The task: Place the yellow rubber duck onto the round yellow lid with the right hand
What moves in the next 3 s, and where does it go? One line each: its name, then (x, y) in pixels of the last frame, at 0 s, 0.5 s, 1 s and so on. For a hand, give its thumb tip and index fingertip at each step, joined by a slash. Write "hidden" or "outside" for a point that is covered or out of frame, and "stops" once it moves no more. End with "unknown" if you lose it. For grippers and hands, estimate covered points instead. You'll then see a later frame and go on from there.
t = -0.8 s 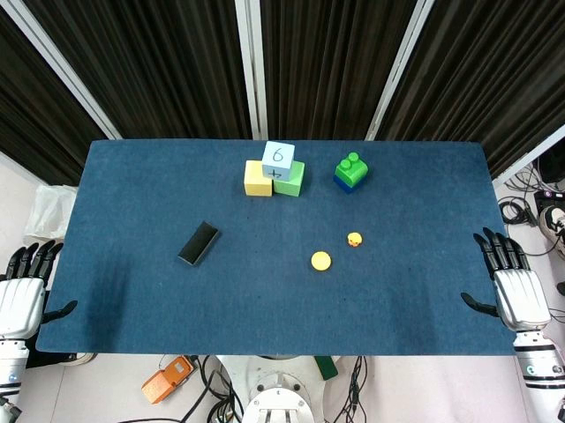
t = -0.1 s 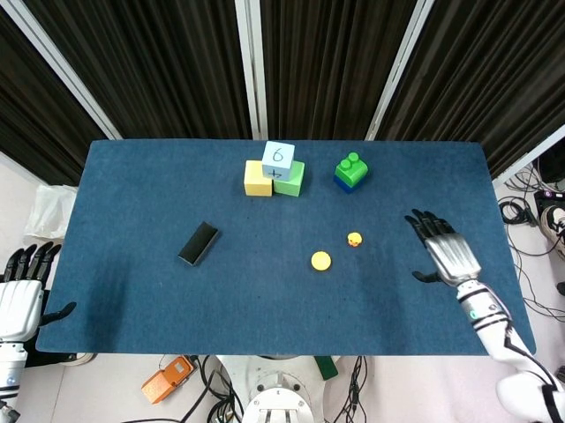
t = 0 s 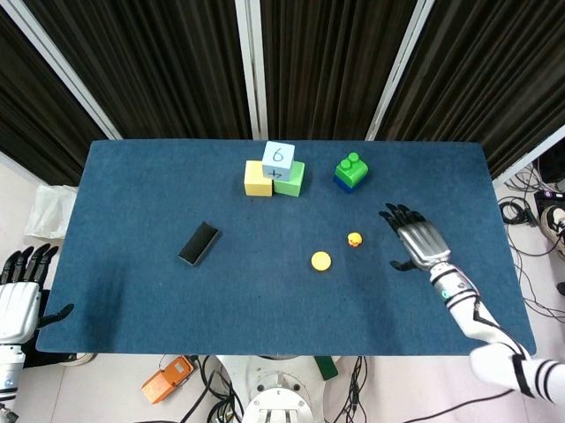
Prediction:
yellow rubber duck: (354, 239) (354, 239) (351, 238) (340, 246) (323, 258) stops
left hand: (72, 305)/(57, 247) (69, 307)/(53, 249) (67, 308)/(51, 250) (67, 308)/(50, 250) (66, 310)/(48, 253) (65, 312)/(47, 254) (69, 306)/(52, 248)
right hand: (391, 263)/(380, 212) (361, 249)/(354, 222) (354, 246)/(348, 227) (342, 254)/(336, 236) (327, 265)/(318, 249) (326, 266)/(310, 242) (373, 246)/(359, 205)

